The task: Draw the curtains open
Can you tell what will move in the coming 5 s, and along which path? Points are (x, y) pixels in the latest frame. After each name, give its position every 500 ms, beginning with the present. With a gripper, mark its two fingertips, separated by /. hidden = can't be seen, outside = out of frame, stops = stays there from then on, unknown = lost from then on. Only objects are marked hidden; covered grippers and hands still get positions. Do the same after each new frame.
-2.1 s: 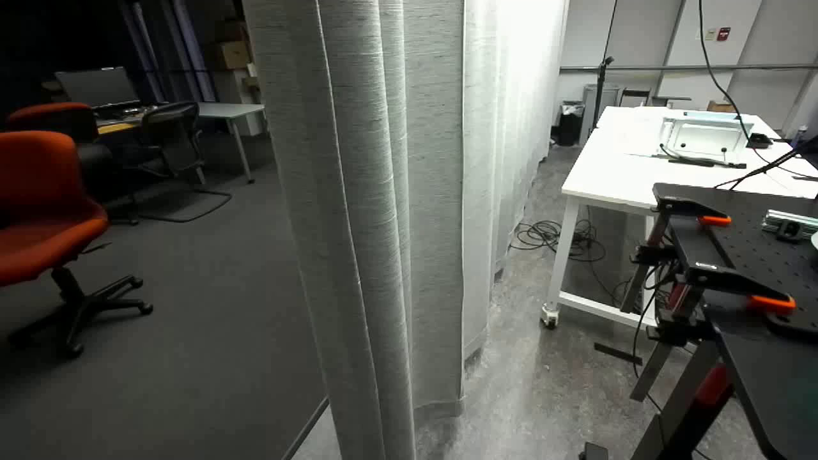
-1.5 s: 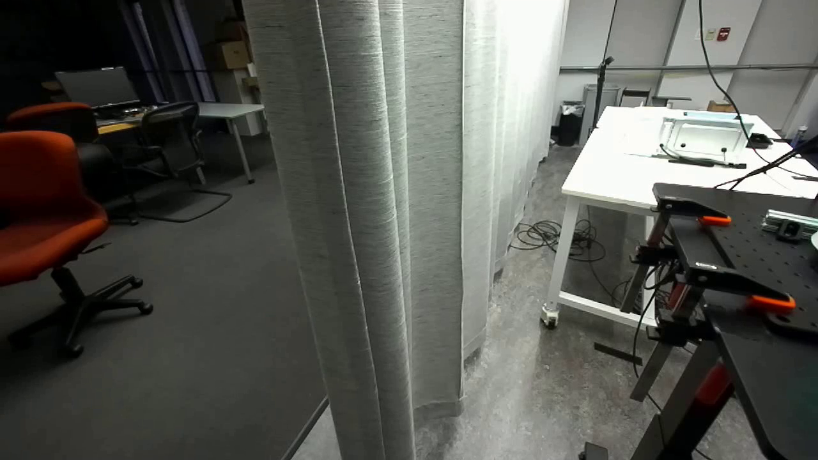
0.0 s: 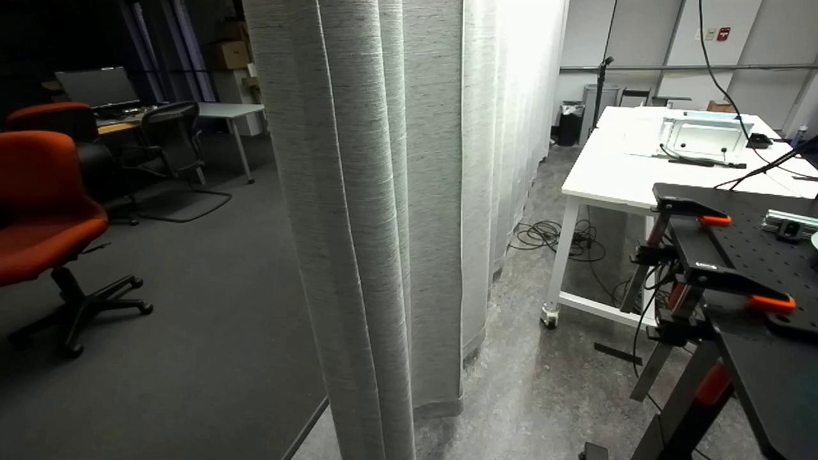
robot gripper: outside outside outside (509, 17)/(551, 18) (498, 23)/(550, 24) (490, 28)/(548, 31) (475, 47)/(534, 47) (450, 70)/(509, 65) (409, 36)/(462, 33) (379, 8)/(432, 14) (372, 11)/(430, 20)

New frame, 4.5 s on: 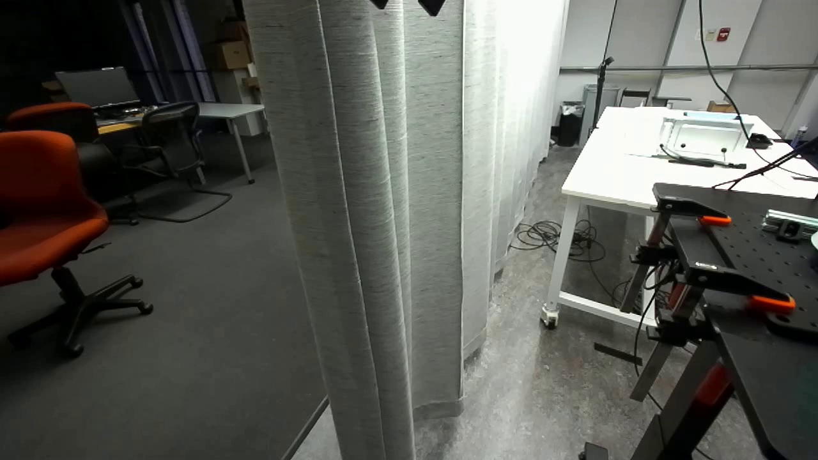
light grey curtain: (404, 185) (403, 185) (401, 185) (396, 186) (388, 187) (384, 187) (384, 187) (398, 186) (428, 185) (445, 172) (466, 160)

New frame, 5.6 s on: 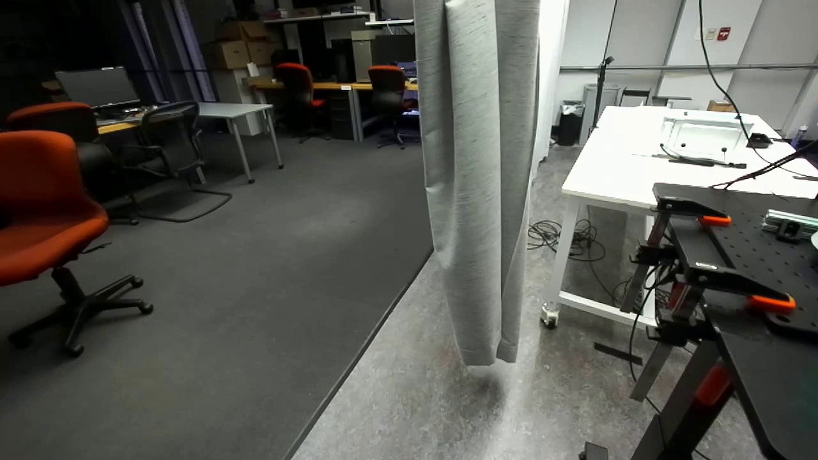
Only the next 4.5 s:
light grey curtain: (487, 153) (515, 161) (528, 161) (491, 168) (454, 176) (426, 181) (433, 178) (446, 176) (465, 179) (474, 181)
robot gripper: outside outside outside outside outside (415, 6)/(426, 13) (427, 30)/(442, 40) (423, 30)/(442, 47) (409, 9)/(431, 34) (405, 1)/(428, 28)

